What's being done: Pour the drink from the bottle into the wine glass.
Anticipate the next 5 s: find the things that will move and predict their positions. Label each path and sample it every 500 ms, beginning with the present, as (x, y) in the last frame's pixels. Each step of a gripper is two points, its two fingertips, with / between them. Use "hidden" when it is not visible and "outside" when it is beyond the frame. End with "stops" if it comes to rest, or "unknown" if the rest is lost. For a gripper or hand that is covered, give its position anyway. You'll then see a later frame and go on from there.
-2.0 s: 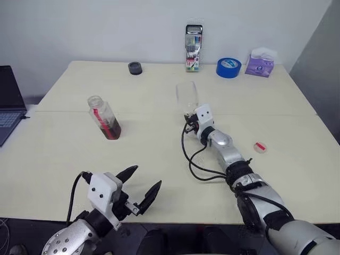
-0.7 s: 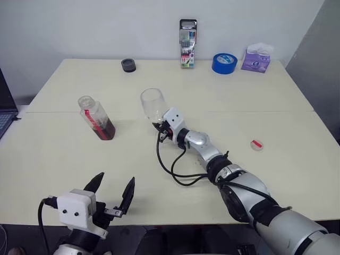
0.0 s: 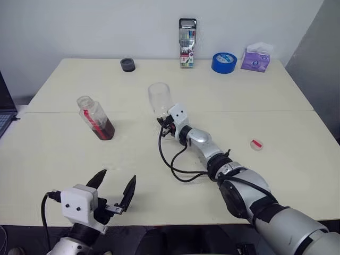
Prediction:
clear wine glass: (162, 109) (160, 110) (162, 112) (165, 113) (167, 113) (168, 113) (170, 113) (171, 113) stops
clear bottle with red stripe: (96, 118) (96, 118) (96, 118) (96, 118) (98, 118) (99, 118) (101, 116) (102, 116) (102, 116) (101, 115) (107, 92)
left gripper: (106, 169)/(135, 175) (113, 160)/(142, 166) (114, 159)/(143, 166) (106, 162)/(135, 166) (89, 168)/(119, 168) (75, 161)/(105, 159) (77, 136)/(104, 138) (83, 125)/(109, 128) (91, 119)/(116, 122) (95, 114)/(115, 116) (97, 92)/(117, 95)
right gripper: (157, 118)/(163, 115) (156, 120)/(162, 117) (154, 125)/(165, 117) (166, 131)/(179, 118) (186, 140)/(196, 123) (193, 151)/(199, 128) (191, 152)/(200, 129) (195, 150)/(207, 129) (197, 152)/(209, 131) (196, 150)/(209, 129) (194, 136)/(209, 115)

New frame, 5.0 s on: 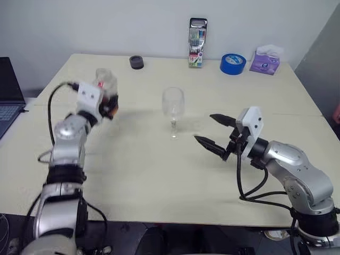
clear bottle with red stripe: (107, 92) (131, 73) (143, 74) (146, 74) (144, 74) (143, 73) (141, 69) (139, 66) (139, 65) (140, 62) (124, 58)
left gripper: (97, 92)/(117, 95) (124, 68)/(135, 80) (137, 62)/(140, 81) (139, 61)/(141, 81) (139, 60)/(137, 80) (138, 58)/(134, 77) (136, 55)/(130, 74) (135, 53)/(127, 71) (134, 51)/(126, 70) (135, 47)/(129, 67) (116, 52)/(124, 64)
right gripper: (194, 136)/(209, 115) (190, 120)/(207, 102) (186, 117)/(203, 100) (185, 116)/(203, 99) (184, 117)/(202, 100) (184, 118)/(201, 101) (185, 121)/(202, 104) (185, 122)/(202, 105) (186, 121)/(203, 105) (186, 120)/(204, 103) (187, 134)/(202, 113)

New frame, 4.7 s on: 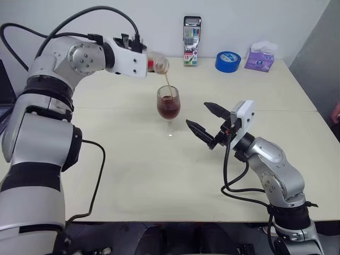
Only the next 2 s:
clear bottle with red stripe: (142, 60) (113, 56) (102, 67) (105, 88) (107, 108)
left gripper: (135, 45)/(132, 66) (104, 57)/(119, 63) (92, 73)/(116, 74) (94, 92)/(119, 94) (97, 112)/(122, 114)
right gripper: (186, 120)/(204, 103) (187, 143)/(200, 119) (187, 153)/(198, 126) (187, 154)/(197, 127) (187, 155)/(196, 129)

